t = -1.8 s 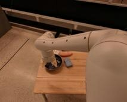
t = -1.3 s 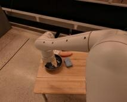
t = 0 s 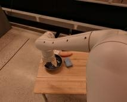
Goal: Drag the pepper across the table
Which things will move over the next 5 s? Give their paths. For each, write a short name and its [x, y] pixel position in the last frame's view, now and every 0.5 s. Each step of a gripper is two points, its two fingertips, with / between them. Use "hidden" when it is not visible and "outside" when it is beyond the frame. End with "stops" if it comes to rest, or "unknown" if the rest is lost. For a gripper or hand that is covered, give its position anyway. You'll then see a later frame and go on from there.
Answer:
robot's right gripper: [44, 67]/[56, 66] [44, 59]/[56, 62] [44, 59]/[56, 62] [44, 59]/[56, 62] [42, 69]/[55, 67] [42, 73]/[55, 68] [44, 79]/[54, 69] [47, 81]/[52, 68] [47, 81]/[52, 68] [45, 75]/[46, 62] [40, 71]/[33, 58]

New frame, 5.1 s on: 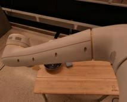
robot's right gripper: [39, 70]/[31, 58] [41, 68]/[32, 56] [54, 62]/[48, 51] [56, 62]/[50, 50] [63, 55]/[59, 44] [68, 53]/[64, 42] [71, 56]/[67, 47] [72, 55]/[69, 45] [74, 51]/[71, 42] [70, 54]/[67, 45] [70, 56]/[68, 48]

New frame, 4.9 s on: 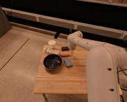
orange-red pepper: [66, 54] [66, 54] [66, 54] [66, 54] [66, 54] [66, 48] [64, 42] [57, 42] [50, 44] [43, 47] [37, 50]
robot's right gripper: [70, 56]/[68, 47] [70, 57]/[67, 49] [70, 58]/[67, 51] [68, 57]/[67, 54] [69, 56]/[68, 55] [69, 49]/[69, 49] [65, 41]/[65, 40] [59, 41]/[58, 40] [51, 43]/[51, 43] [45, 45]/[45, 45] [39, 48]/[38, 48]

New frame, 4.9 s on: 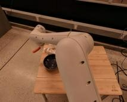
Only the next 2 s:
orange-red pepper: [38, 49] [33, 52] [33, 52] [33, 52] hidden
robot's right gripper: [40, 47]/[40, 47] [35, 50]/[34, 50] [36, 51]/[33, 49] [39, 53]/[30, 48] [40, 53]/[29, 47]

